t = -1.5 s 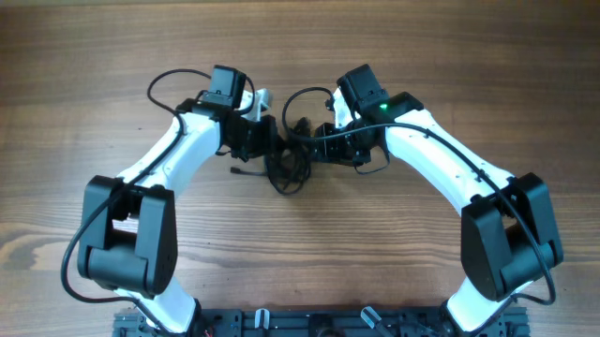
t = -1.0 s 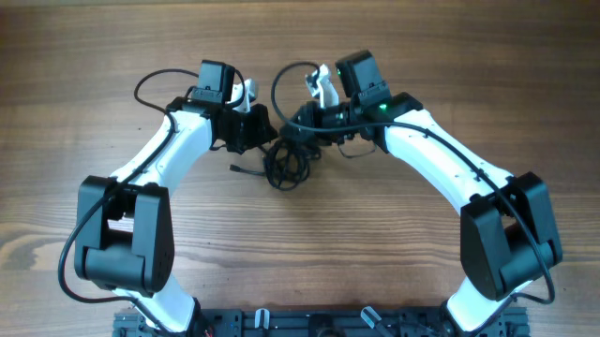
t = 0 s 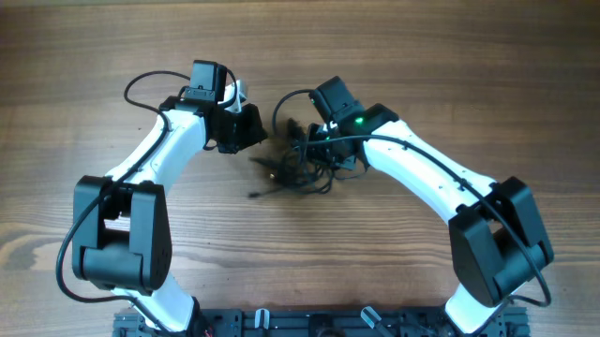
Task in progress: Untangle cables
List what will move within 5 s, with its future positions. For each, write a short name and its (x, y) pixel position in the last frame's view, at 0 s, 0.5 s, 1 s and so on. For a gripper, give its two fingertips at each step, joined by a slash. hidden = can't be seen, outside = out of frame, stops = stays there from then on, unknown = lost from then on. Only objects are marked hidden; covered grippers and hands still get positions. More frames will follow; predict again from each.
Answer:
tangled black cables: (299, 167) (307, 166) (314, 166) (321, 166) (321, 166) (321, 166) (322, 166) (322, 166) (323, 166) (326, 164) (319, 154)
robot's left gripper: (266, 135)/(266, 135) (281, 132)/(281, 132) (273, 127)/(274, 126) stops
robot's right gripper: (311, 155)/(316, 156) (324, 142)/(330, 143) (318, 133)/(327, 132) (303, 138)/(311, 136) (303, 151)/(313, 149) (308, 146)/(317, 145) (310, 150)/(319, 149) (309, 152)/(318, 151) (312, 151)/(321, 150) (318, 149)/(323, 148) (318, 144)/(319, 143)

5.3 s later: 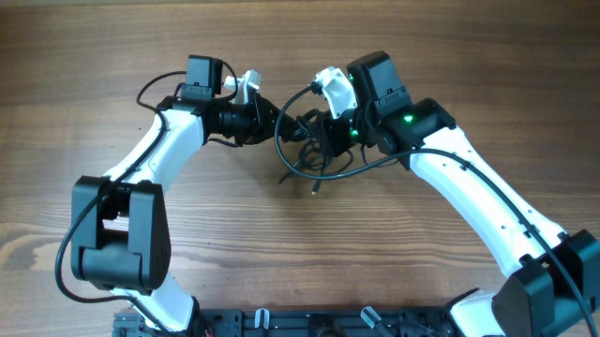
tangled black cables: (314, 149) (313, 141) (309, 139) (307, 138) (308, 140) (312, 148) (316, 156) (315, 156) (315, 156) (321, 169) (324, 177)
robot's left gripper: (289, 126)/(293, 122) (285, 123)/(285, 122) (273, 123)/(273, 123) (271, 124)/(272, 123) (268, 124)/(271, 123) (264, 125)/(269, 122) stops
robot's right gripper: (310, 130)/(310, 129) (324, 111)/(325, 111) (291, 113)/(292, 113) (305, 101)/(305, 101) (312, 87)/(312, 88) (343, 117)/(350, 121) (336, 106)/(356, 113) (336, 90)/(359, 95) (326, 114)/(328, 114) (320, 136)/(322, 136) (314, 154)/(315, 154)

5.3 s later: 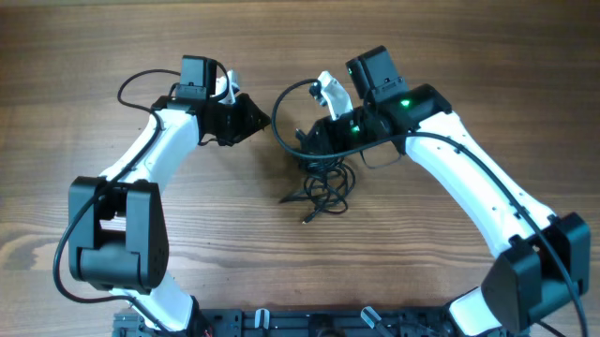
tangled black cables: (323, 179) (279, 122) (300, 142) (301, 143) (303, 143) (303, 143) (303, 143) (303, 143) (301, 135) (288, 107) (280, 135)
robot's left gripper: (262, 126)/(269, 121) (231, 124)/(238, 118) (232, 125)/(239, 118) (250, 133)/(256, 124) (266, 146)/(274, 134) (271, 149)/(280, 136) (277, 153)/(288, 138) (286, 143)/(290, 136) (281, 117)/(281, 117) (264, 40)/(264, 40) (267, 68)/(267, 68)
robot's right gripper: (303, 143)/(304, 143) (272, 59)/(273, 59) (295, 119)/(296, 119) (303, 119)/(305, 119) (303, 118)/(305, 118) (303, 118)/(305, 118) (304, 118)/(305, 118) (306, 122)/(307, 122) (309, 127)/(310, 127) (330, 122)/(354, 123) (321, 93)/(342, 90)

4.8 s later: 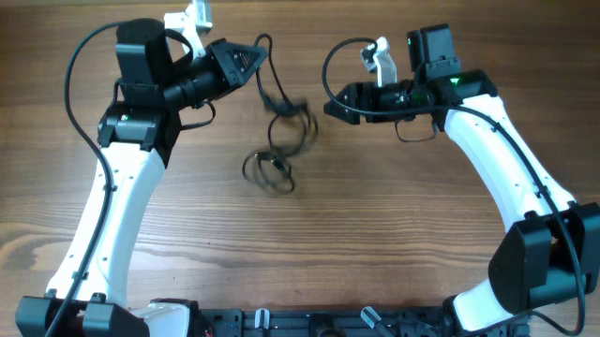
tangled black cables: (279, 126) (281, 147) (280, 154) (279, 159) (280, 162) (276, 170) (273, 176) stops
robot's left gripper: (262, 55)/(262, 55) (272, 76)/(273, 76) (266, 110)/(266, 110) (248, 131)/(249, 131) (254, 161)/(255, 160) (239, 179)/(252, 174) (237, 127)/(241, 126) (253, 117)/(253, 117) (265, 120)/(265, 120) stops
robot's right gripper: (325, 107)/(348, 105) (308, 102)/(327, 99) (304, 111)/(325, 108) (310, 125)/(327, 126) (312, 133)/(326, 138) (308, 128)/(319, 131) (300, 112)/(310, 115) (299, 113)/(304, 115) (297, 115)/(300, 116) (299, 133)/(300, 134) (308, 141)/(310, 142)

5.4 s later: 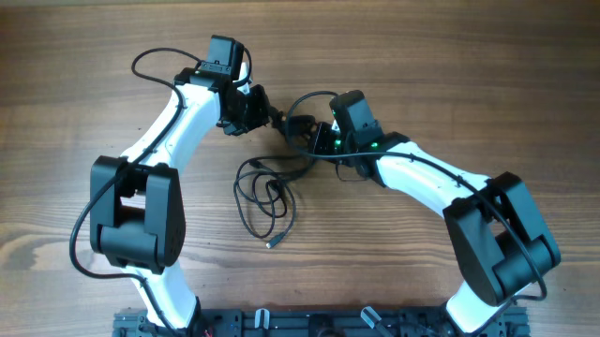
robot's left gripper: (267, 121)/(268, 120) (266, 120)/(268, 119) (266, 120)/(269, 119) (266, 120)/(269, 119) (266, 120)/(269, 119) (266, 121)/(269, 119) (265, 121)/(270, 119) (259, 135)/(275, 126) (260, 144)/(284, 131) (262, 138)/(282, 124) (267, 139)/(279, 131)
robot's right gripper: (309, 143)/(311, 143) (303, 114)/(305, 115) (307, 129)/(310, 131) (312, 133)/(317, 135) (298, 141)/(305, 145) (295, 142)/(300, 145) (296, 139)/(296, 140) (299, 135)/(300, 135) stops

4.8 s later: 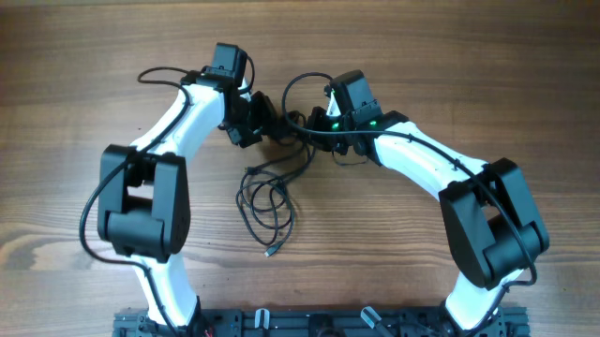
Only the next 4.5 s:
robot's left gripper: (264, 138)/(282, 125) (270, 134)/(270, 133) (261, 131)/(261, 130) (266, 130)/(267, 130) (259, 129)/(259, 129) stops
robot's right gripper: (299, 134)/(299, 135) (299, 136)/(299, 136) (308, 124)/(308, 124) (341, 117)/(342, 118) (381, 133)/(388, 138) (344, 123)/(355, 131) (304, 148)/(318, 154) (308, 141)/(326, 148) (324, 141)/(325, 142) (365, 124)/(366, 125)

